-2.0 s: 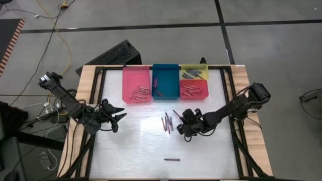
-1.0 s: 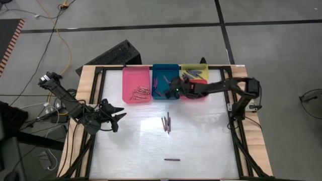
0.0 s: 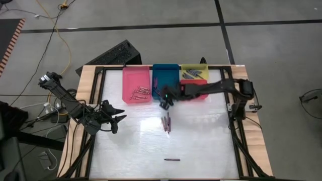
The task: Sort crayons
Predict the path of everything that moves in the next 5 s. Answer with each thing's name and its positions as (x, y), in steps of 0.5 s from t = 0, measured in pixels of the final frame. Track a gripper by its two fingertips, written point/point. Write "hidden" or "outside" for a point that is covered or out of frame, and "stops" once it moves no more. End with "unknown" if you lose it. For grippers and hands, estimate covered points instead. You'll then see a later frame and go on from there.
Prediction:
teal bin: (166, 81) (166, 81) (166, 81) (166, 81) (166, 81) (166, 81) (166, 81) (166, 81) (166, 83) (168, 94) (173, 108)
purple crayon: (160, 93) (160, 93) (160, 93) (160, 93) (160, 93) (160, 93) (160, 93) (160, 93) (161, 94) (164, 102) (170, 117)
purple crayon: (168, 119) hidden hidden hidden hidden hidden (160, 87) (160, 88) (161, 91) (165, 100) (171, 114)
purple crayon: (170, 124) hidden hidden (197, 130) (202, 131) (210, 132) (219, 133) (225, 134) (230, 135) stops
blue crayon: (166, 123) hidden hidden hidden hidden hidden (166, 123) (166, 123) (166, 123) (168, 128) (177, 150)
red crayon: (164, 124) (164, 124) (164, 124) (164, 124) (164, 124) (164, 124) (164, 124) (164, 124) (164, 124) (165, 129) (171, 152)
pink crayon: (168, 127) hidden hidden hidden hidden hidden (168, 127) (168, 127) (168, 127) (170, 132) (181, 156)
robot's right gripper: (163, 96)/(165, 92) (167, 118)/(170, 115) (168, 118)/(171, 116) (170, 118)/(170, 118) (168, 108)/(168, 108) (166, 88)/(166, 88) (168, 79)/(168, 79) (167, 80)/(168, 79) (169, 85)/(171, 84) (181, 116)/(183, 114) (184, 115)/(185, 113)

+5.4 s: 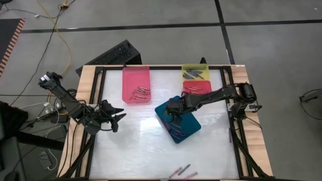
teal bin: (178, 120) (178, 120) (178, 119) (176, 114) (170, 96) (169, 95) (169, 94) (167, 88) (166, 84) stops
purple crayon: (176, 130) (176, 130) (176, 129) (174, 123) (168, 105) (168, 106) (167, 104) (166, 98) (165, 94) (165, 95) (165, 97)
purple crayon: (176, 126) (175, 128) (175, 127) (173, 122) (168, 104) hidden (173, 95) (175, 89) (176, 84) stops
robot's right gripper: (177, 109)/(178, 108) (178, 111)/(178, 111) (175, 108)/(175, 108) (170, 97)/(170, 97) (172, 76)/(172, 76) (165, 96)/(165, 96) (170, 125)/(170, 125) (167, 107)/(167, 107) (172, 118)/(172, 118) (192, 155)/(192, 155) outside/(200, 178)

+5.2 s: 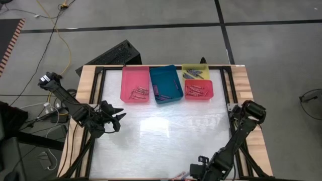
blue crayon: (188, 174) (188, 174) (188, 174) (187, 173) (186, 171) (184, 157) (183, 133) (189, 104) hidden (191, 75) (191, 73)
red crayon: (179, 176) (179, 176) (178, 176) (177, 174) (174, 172) (171, 169) (170, 168) stops
robot's right gripper: outside/(197, 180) (194, 174)/(193, 169) (195, 176)/(194, 171) (195, 173)/(194, 170) (194, 170)/(194, 169) (193, 161)/(193, 161) (190, 137)/(190, 137) (197, 104)/(198, 104) (201, 83)/(201, 83) (198, 74)/(198, 73) (197, 73)/(198, 72)

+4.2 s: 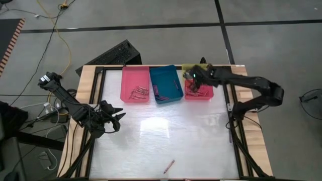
red crayon: (169, 167) (169, 167) (169, 167) (169, 167) (169, 167) (169, 167) (169, 167) (169, 167) (169, 167) (167, 166) (164, 162)
robot's right gripper: (197, 78)/(197, 78) (199, 74)/(199, 74) (195, 73)/(197, 72) (184, 105)/(184, 102) (175, 146)/(173, 143) (175, 160)/(173, 157) (173, 165)/(169, 159) (174, 167)/(171, 161) (174, 163)/(171, 158) (173, 161)/(172, 160) (172, 159)/(172, 159)

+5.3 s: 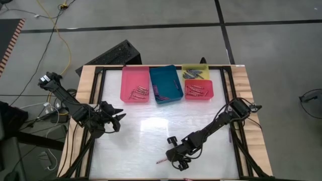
red crayon: (164, 160) (159, 154) (156, 149) (154, 136) (162, 119) (167, 106) (172, 93) (190, 81) (195, 86) stops
robot's right gripper: (170, 157)/(170, 157) (167, 152)/(167, 152) (163, 146)/(163, 146) (162, 135)/(162, 135) (169, 117)/(169, 117) (175, 105)/(175, 105) (178, 93)/(178, 93) (198, 88)/(198, 88) (202, 91)/(202, 91) (201, 88)/(201, 88) (201, 88)/(201, 88)

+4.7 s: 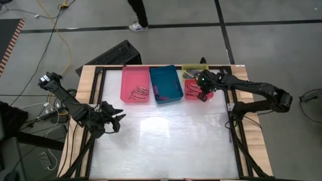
robot's left gripper: (124, 111)/(126, 115) (124, 109)/(126, 113) (123, 105)/(125, 109) (122, 103)/(125, 107) (122, 103)/(125, 107) (123, 103)/(125, 107) (125, 108)/(127, 112) stops
robot's right gripper: (201, 88)/(201, 88) (201, 88)/(201, 88) (201, 88)/(201, 88) (201, 89)/(201, 88) (201, 89)/(202, 88) (194, 92)/(196, 90) (191, 124)/(192, 122) (190, 163)/(190, 159) (193, 179)/(193, 175) outside outside/(195, 180)

